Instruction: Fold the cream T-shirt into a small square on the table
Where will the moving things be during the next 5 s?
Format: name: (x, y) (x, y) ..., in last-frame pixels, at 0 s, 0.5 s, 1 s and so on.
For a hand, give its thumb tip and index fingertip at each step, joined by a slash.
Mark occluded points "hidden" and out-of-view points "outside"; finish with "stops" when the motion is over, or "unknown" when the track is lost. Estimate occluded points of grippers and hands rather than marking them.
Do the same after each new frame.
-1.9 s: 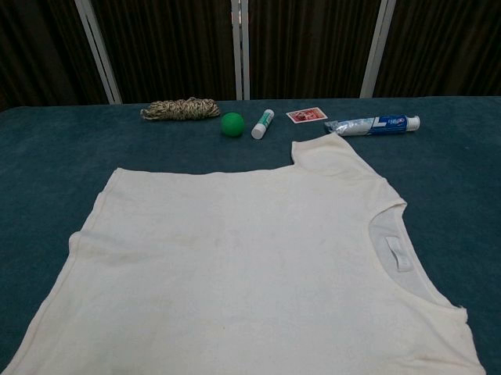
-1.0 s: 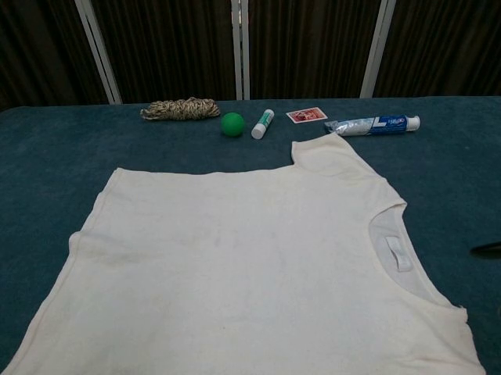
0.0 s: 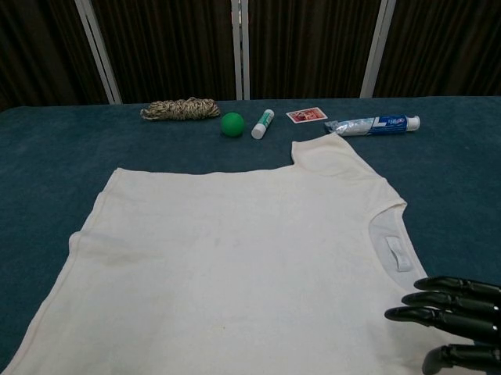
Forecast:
left robot hand: outside outside outside outside (0, 312)/(0, 283) (0, 354)/(9, 337) (0, 373)/(12, 371) (2, 373)/(19, 373) (6, 373)/(28, 372) (10, 373)/(29, 372) (10, 373)/(23, 369)
right robot hand: (481, 373)/(428, 373) (462, 373)/(397, 367) (462, 373)/(411, 369) (464, 373)/(440, 373) (465, 373)/(450, 373) (467, 373)/(454, 373) (468, 373)/(455, 373) stops

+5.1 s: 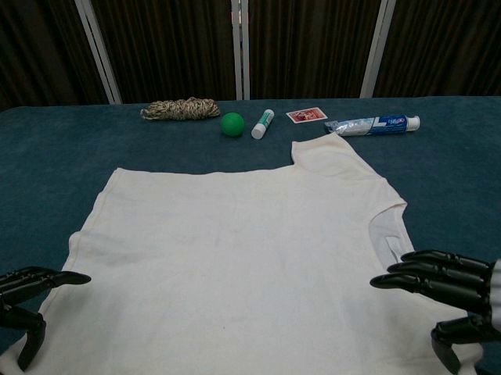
cream T-shirt: (247, 273) (247, 276) (245, 288) (245, 301) (245, 304) (244, 293) (250, 275) (245, 261) (243, 255) (241, 253) (240, 250)
left robot hand: (9, 373)/(22, 368) (0, 373)/(2, 373) (0, 373)/(0, 373) (0, 373)/(0, 373) (0, 373)/(0, 373) (0, 303)/(0, 294) (42, 238)/(47, 229) (56, 220)/(59, 211) (65, 214)/(68, 205) (72, 213)/(75, 204) (78, 212)/(80, 203)
right robot hand: (470, 373)/(458, 373) (479, 373)/(467, 373) (497, 373)/(485, 373) (499, 373)/(499, 373) (499, 373)/(499, 373) (482, 316)/(473, 316) (431, 231)/(423, 230) (409, 201)/(401, 199) (397, 191)/(390, 189) (385, 190)/(377, 187) (380, 176)/(373, 173)

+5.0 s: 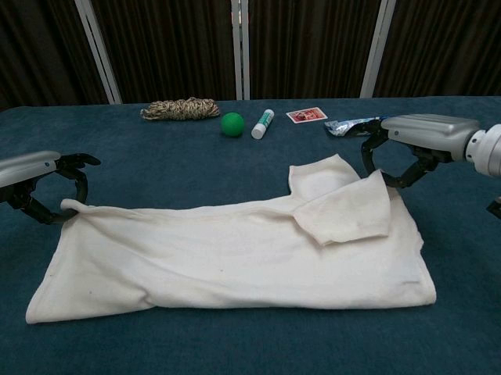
left robot hand: (78, 212)/(80, 203) (81, 214)/(84, 205) (85, 214)/(87, 205) (85, 212)/(87, 190) (69, 198)/(76, 152) (47, 180)/(63, 129) outside outside outside outside outside
right robot hand: (380, 176)/(373, 173) (380, 174)/(372, 171) (377, 176)/(370, 173) (376, 176)/(369, 173) (375, 177)/(368, 173) (381, 182)/(366, 166) (394, 195)/(362, 146) (413, 170)/(376, 114) (384, 140)/(357, 112) (341, 155)/(326, 145) (330, 168)/(319, 160)

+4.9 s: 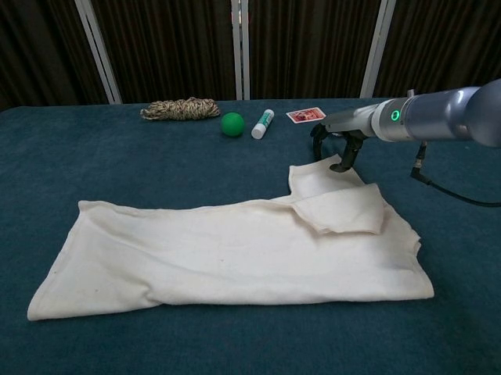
right robot hand: (330, 167)/(318, 160) (330, 173)/(322, 161) (330, 171)/(325, 160) (333, 171)/(327, 159) (349, 179)/(342, 168) (356, 198)/(351, 191) (356, 210)/(352, 204) (355, 211)/(351, 207) (354, 217)/(349, 213) (352, 221)/(322, 197) (388, 191)/(331, 142)

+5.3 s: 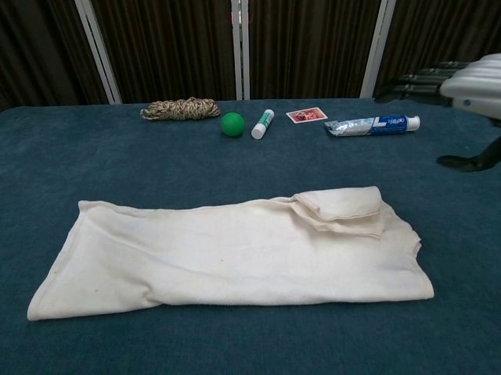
left robot hand: outside (9, 217)/(56, 161) (33, 237)/(62, 216) (55, 252)/(77, 237) (63, 258)/(86, 245) (66, 258)/(90, 247) (67, 256)/(92, 249) (69, 256)/(93, 250) (72, 256)/(96, 252) (72, 254)/(97, 249) (63, 251)/(87, 245)

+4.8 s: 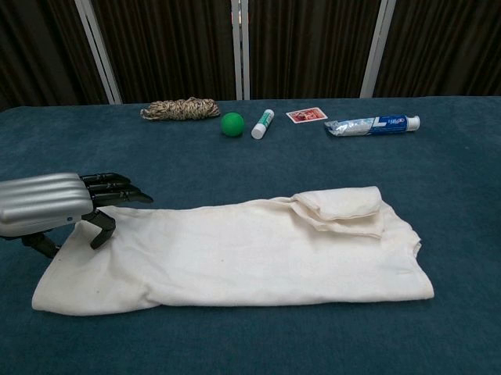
cream T-shirt: (236, 252) (233, 251) (218, 251) (162, 254) (102, 257) (125, 256) (147, 253) (165, 252) (175, 253) (179, 255) (183, 257)
left robot hand: (69, 253)/(93, 248) (53, 248)/(78, 242) (35, 251)/(58, 245) (0, 248)/(2, 243) (0, 242)/(0, 236) (0, 203)/(25, 198) (68, 208)/(95, 200) (128, 208)/(153, 199) (164, 215)/(189, 209) (188, 224)/(211, 220) (208, 237)/(231, 234)

